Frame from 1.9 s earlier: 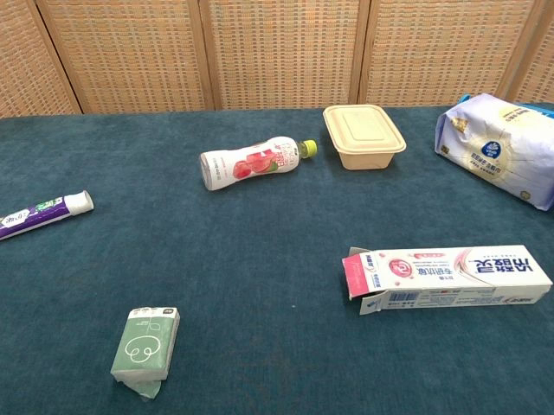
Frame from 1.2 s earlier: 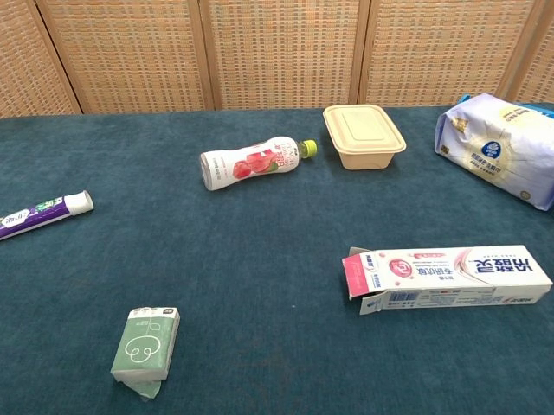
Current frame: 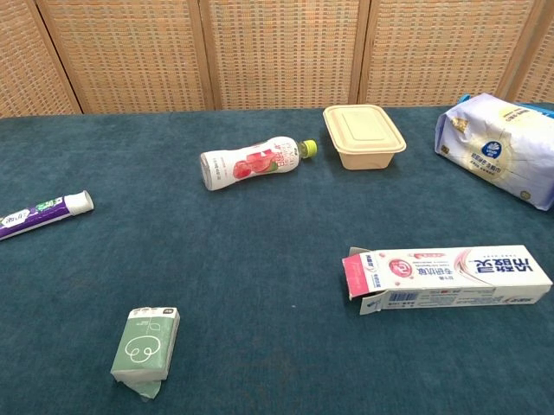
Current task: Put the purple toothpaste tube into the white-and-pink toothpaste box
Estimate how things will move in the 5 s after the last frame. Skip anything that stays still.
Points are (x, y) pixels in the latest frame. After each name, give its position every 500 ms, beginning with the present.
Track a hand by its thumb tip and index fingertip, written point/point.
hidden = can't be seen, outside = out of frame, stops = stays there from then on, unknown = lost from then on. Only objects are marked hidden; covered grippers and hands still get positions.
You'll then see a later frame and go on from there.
purple toothpaste tube: (35, 217) (35, 217) (35, 217) (35, 217) (35, 217) (35, 217) (35, 217) (35, 217) (35, 217) (37, 211) (49, 187)
left robot hand: outside outside outside outside outside (2, 238)/(6, 207) (12, 237)/(15, 209) (11, 235)/(15, 211) (9, 236)/(14, 212) (14, 224)/(17, 205) (24, 194)/(27, 175)

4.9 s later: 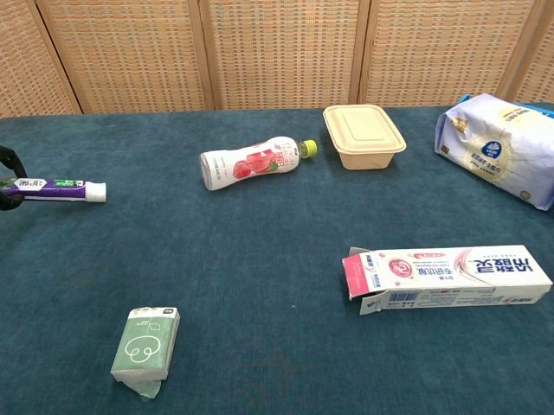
purple toothpaste tube: (48, 189) (56, 177) (67, 158) (79, 140) (85, 134) (84, 126) (84, 121) (82, 119) (78, 118) (79, 119) (81, 122)
left robot hand: (22, 197)/(24, 178) (34, 180)/(37, 162) (48, 159)/(51, 141) (61, 141)/(66, 122) (65, 136)/(73, 116) (64, 128)/(72, 108) (64, 123)/(72, 103) (62, 120)/(71, 100) (58, 119)/(67, 99) (58, 121)/(67, 101) (60, 123)/(70, 103)
right robot hand: outside outside outside outside outside (551, 341)/(475, 199) (502, 329)/(431, 202) (472, 314)/(410, 207) (475, 311)/(421, 216) (472, 315)/(427, 228) (459, 315)/(424, 242)

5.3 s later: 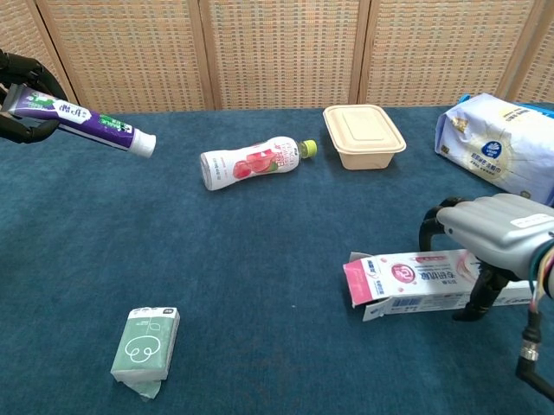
purple toothpaste tube: (78, 122) (80, 122) (91, 122) (123, 127) (174, 142) (177, 150) (182, 167) (196, 177) (207, 178) (215, 182) (225, 187)
white-and-pink toothpaste box: (448, 281) (443, 278) (432, 262) (424, 238) (405, 224) (390, 216) (377, 213) (369, 216) (360, 217) (353, 220) (347, 221)
left robot hand: (57, 123)/(67, 103) (60, 123)/(69, 103) (70, 123)/(79, 103) (99, 128)/(111, 108) (146, 142)/(159, 120) (149, 150)/(163, 127) (155, 166)/(169, 144) (168, 176)/(182, 153) (178, 177)/(193, 155) (187, 182)/(202, 159) (197, 188)/(212, 165)
right robot hand: (454, 316)/(426, 252) (439, 301)/(426, 249) (430, 285)/(420, 232) (420, 260)/(413, 207) (403, 247)/(397, 194) (385, 239)/(382, 186) (374, 235)/(371, 182) (367, 239)/(364, 185) (358, 242)/(357, 188) (351, 244)/(350, 190) (346, 247)/(346, 192)

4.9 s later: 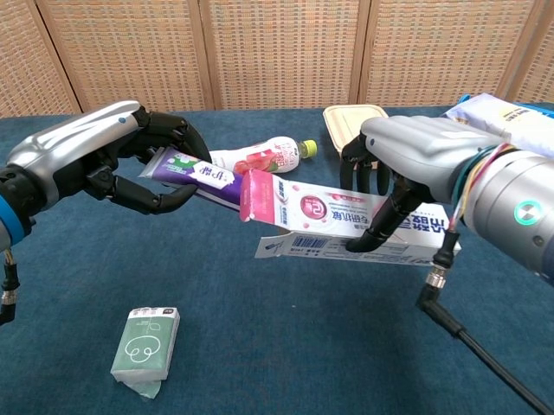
purple toothpaste tube: (222, 186) (238, 192) (251, 197) (256, 206) hidden hidden hidden hidden hidden hidden hidden
white-and-pink toothpaste box: (348, 221) (340, 221) (326, 218) (324, 215) (325, 205) (328, 188) (362, 205) (420, 213) (442, 229) (445, 245) (445, 250)
left robot hand: (195, 187)/(209, 164) (209, 193)/(224, 169) (216, 202)/(233, 168) (218, 218)/(236, 156) (208, 209)/(232, 121) (189, 189)/(213, 97) (145, 198)/(171, 106) (70, 192)/(103, 102) (60, 196)/(91, 108) stops
right robot hand: (347, 246)/(346, 192) (339, 247)/(339, 192) (323, 243)/(325, 189) (320, 237)/(323, 183) (322, 226)/(326, 172) (326, 209)/(333, 157) (361, 225)/(362, 174) (417, 234)/(409, 185) (437, 250)/(427, 202) (443, 264)/(431, 216) (460, 263)/(432, 192)

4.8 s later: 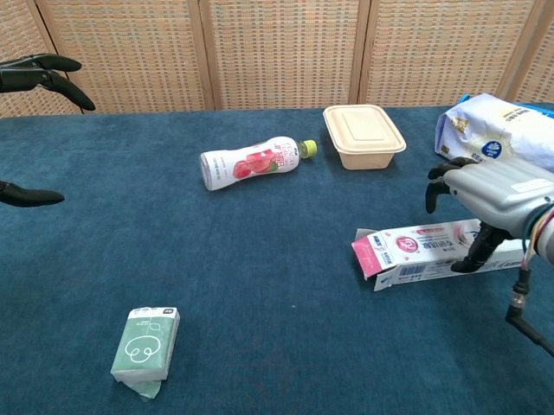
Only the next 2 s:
left robot hand: (63, 198)/(94, 109) (55, 195)/(85, 101) (26, 164)/(38, 76) (2, 139)/(0, 56) outside
right robot hand: (452, 268)/(430, 212) (470, 258)/(435, 170) outside outside outside

